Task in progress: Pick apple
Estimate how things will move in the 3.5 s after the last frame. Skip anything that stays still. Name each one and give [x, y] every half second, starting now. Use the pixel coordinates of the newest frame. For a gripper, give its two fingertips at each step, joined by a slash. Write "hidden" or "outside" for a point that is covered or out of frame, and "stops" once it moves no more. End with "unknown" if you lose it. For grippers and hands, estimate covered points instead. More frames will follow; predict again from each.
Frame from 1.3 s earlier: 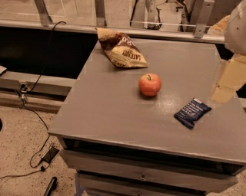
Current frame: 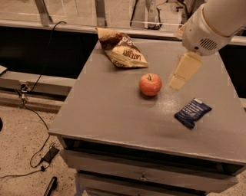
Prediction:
red apple: [150, 85] [150, 85] [150, 85] [150, 85] [150, 85] [150, 83] [152, 77] [154, 72]
robot gripper: [171, 91]/[175, 35] [158, 93]/[165, 40] [151, 96]/[159, 47] [148, 101]/[156, 55] [146, 104]/[152, 62] [146, 102]/[150, 66] [148, 94]/[151, 64] [150, 86]/[153, 61]

